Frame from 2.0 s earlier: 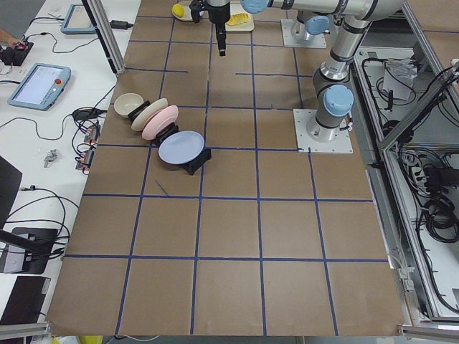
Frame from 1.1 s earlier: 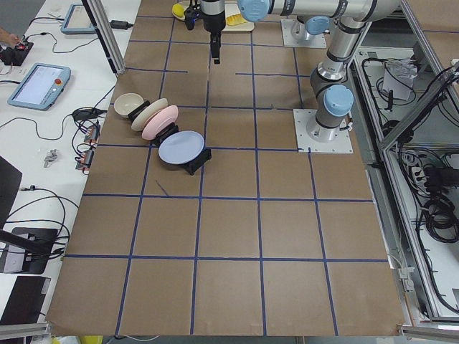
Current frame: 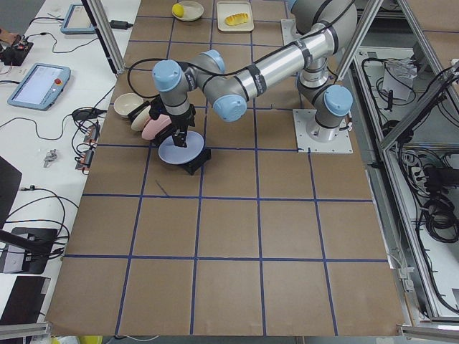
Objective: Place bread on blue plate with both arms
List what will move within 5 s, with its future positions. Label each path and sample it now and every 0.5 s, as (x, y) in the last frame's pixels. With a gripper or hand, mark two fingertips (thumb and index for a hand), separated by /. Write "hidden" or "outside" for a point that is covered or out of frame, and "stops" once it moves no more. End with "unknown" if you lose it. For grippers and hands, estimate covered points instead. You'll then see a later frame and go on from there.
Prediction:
blue plate: (181, 147) (181, 147) (181, 147) (181, 147) (181, 147) (192, 128) (205, 103) (217, 79) (214, 67) (205, 61) (207, 65)
left gripper: (179, 146)/(184, 144) (172, 158)/(178, 155) (166, 170)/(172, 165) (163, 174)/(168, 169) (164, 171)/(168, 167) (176, 148)/(179, 144) (191, 120)/(193, 117) (206, 93)/(208, 90) (206, 81)/(207, 78) (199, 75)/(200, 72) (201, 77)/(201, 74)
operator's hand: (12, 41)/(18, 37) (9, 43)/(15, 41) (6, 46)/(11, 44) (5, 47)/(10, 46) (6, 47)/(11, 45) (7, 47)/(12, 45) (8, 48)/(13, 46) (9, 48)/(14, 46) (11, 45)/(17, 42) (14, 40)/(20, 36) (14, 40)/(20, 36)

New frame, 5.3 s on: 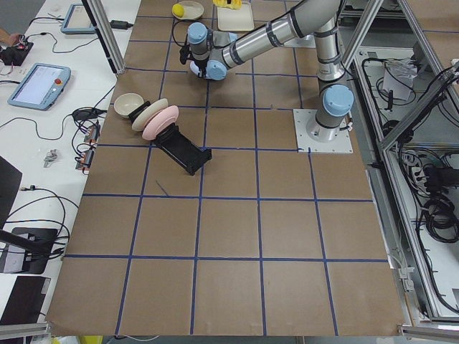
yellow bread: (227, 3) (222, 14) hidden hidden (199, 62) (202, 64) (205, 66) (208, 69) stops
left gripper: (202, 79)/(202, 75) (198, 83)/(199, 78) (202, 75)/(202, 70) (207, 66)/(207, 62) (211, 58)/(211, 55) stops
right gripper: (229, 4)/(229, 1) (225, 15)/(225, 11) outside outside (202, 63)/(202, 59) (203, 62)/(203, 58) (205, 61)/(205, 56) (207, 60)/(207, 55) outside outside outside

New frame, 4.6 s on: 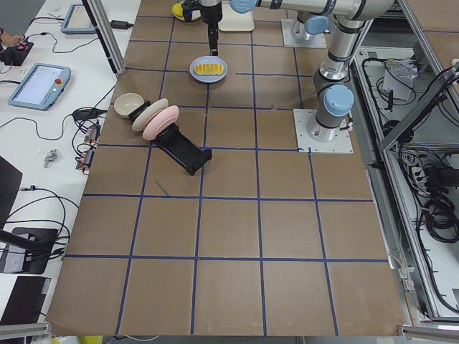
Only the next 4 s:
operator's hand: (14, 42)/(20, 38) (13, 44)/(18, 41) (11, 46)/(16, 43) (8, 48)/(13, 45) (4, 49)/(9, 46) stops

